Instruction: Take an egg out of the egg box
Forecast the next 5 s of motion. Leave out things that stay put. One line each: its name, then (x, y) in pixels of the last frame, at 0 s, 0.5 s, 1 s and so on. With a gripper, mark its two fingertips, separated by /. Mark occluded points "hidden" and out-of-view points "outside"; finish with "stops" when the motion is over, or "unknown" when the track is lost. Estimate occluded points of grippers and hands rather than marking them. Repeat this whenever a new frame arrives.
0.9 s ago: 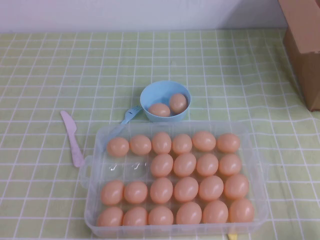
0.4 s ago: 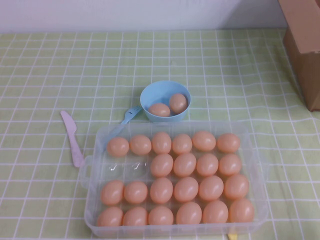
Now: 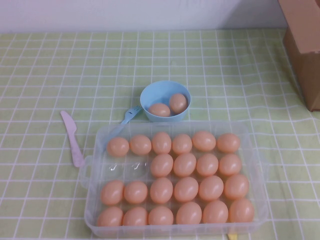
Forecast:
robot's right gripper: outside outside outside outside (277, 153)/(277, 153) (224, 167)/(236, 149) (205, 185)/(217, 167) (209, 193)/(219, 175) (206, 197)/(215, 181) (201, 138)/(210, 121) (167, 102)/(178, 87)

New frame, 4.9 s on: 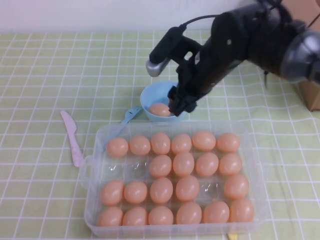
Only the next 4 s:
robot's right gripper: (174, 106)/(185, 91) (159, 90)/(171, 79) (160, 86)/(175, 74) (189, 26)/(190, 26) (260, 52)/(261, 52) (319, 127)/(319, 127) outside outside outside

